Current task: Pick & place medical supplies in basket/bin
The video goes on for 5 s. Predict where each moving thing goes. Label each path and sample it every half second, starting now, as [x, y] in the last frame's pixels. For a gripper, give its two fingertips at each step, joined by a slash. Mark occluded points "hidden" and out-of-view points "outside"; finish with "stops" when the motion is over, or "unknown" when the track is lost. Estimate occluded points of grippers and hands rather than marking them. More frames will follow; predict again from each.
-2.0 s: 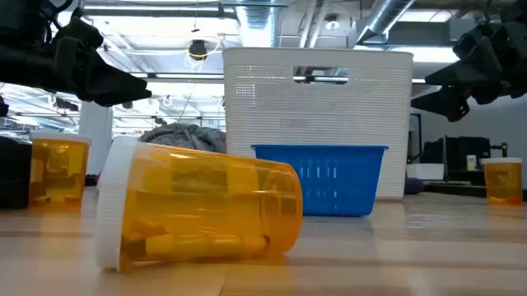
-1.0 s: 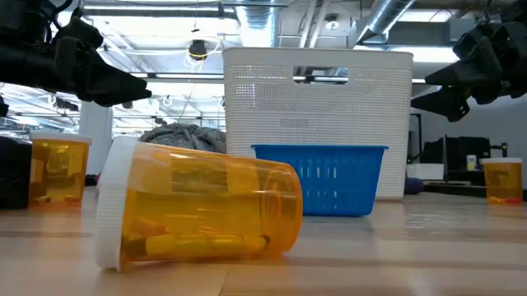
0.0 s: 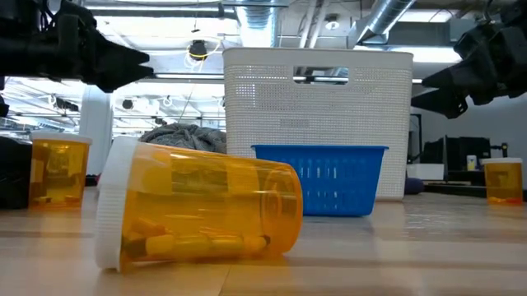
grey cloth: [184, 156] [184, 156] [184, 156] [184, 156] [184, 157] [184, 158] [180, 141] [193, 88] [241, 16] hidden hidden
robot's left gripper: [153, 69]/[149, 58] [147, 36]/[145, 24] [136, 42]/[144, 30] [141, 39]/[148, 28] [171, 73]/[183, 88] [162, 143]/[171, 151] [174, 131]/[174, 132] [179, 28]/[179, 28] outside [281, 11]/[284, 8] outside
robot's right gripper: [419, 84]/[408, 103] [411, 61]/[404, 86] [409, 37]/[408, 63] outside/[413, 28] outside/[424, 4] outside outside outside outside outside outside

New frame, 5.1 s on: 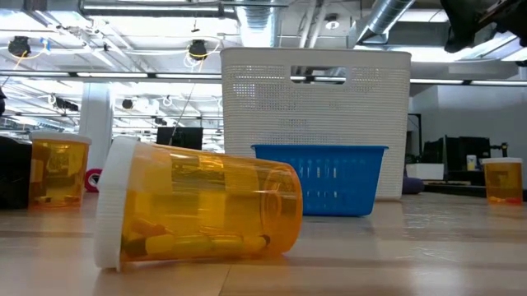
pink tape roll: [99, 180] [99, 180] [99, 180] [99, 180] [96, 180] [95, 179] [137, 137] hidden hidden hidden hidden
robot's left gripper: outside [132, 44]/[144, 34] [92, 123]/[114, 127] [89, 157]/[115, 160] [77, 184]/[104, 185] [90, 183]/[103, 184] [126, 143]/[132, 139] outside outside outside outside
robot's right gripper: outside outside outside outside outside outside outside/[434, 9] outside outside outside outside

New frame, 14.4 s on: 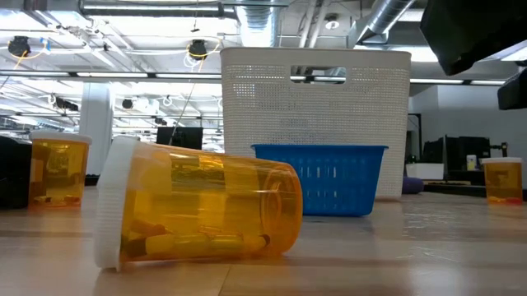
robot's right gripper: outside outside outside outside outside outside outside outside outside outside [416, 49]/[428, 48]

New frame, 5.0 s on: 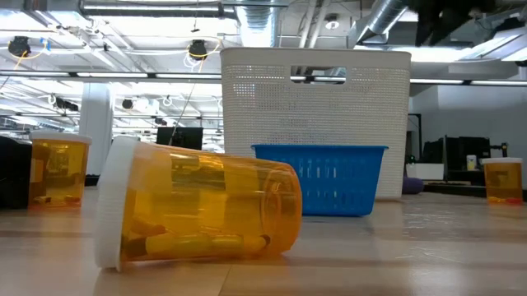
purple bandage roll: [409, 186] [409, 186] [409, 186] [409, 186] [409, 186] [409, 186] [409, 186] [408, 186] [407, 186] [410, 182] [416, 177]
robot's right gripper: [416, 49]/[428, 48] [431, 89]/[433, 85] [451, 120]/[444, 117] [430, 132]/[428, 128] [416, 141]/[416, 139] [411, 171]/[409, 168] [403, 177]/[396, 172] [394, 191]/[388, 185] [394, 194]/[391, 187] [393, 192]/[394, 186] [400, 185]/[402, 180]

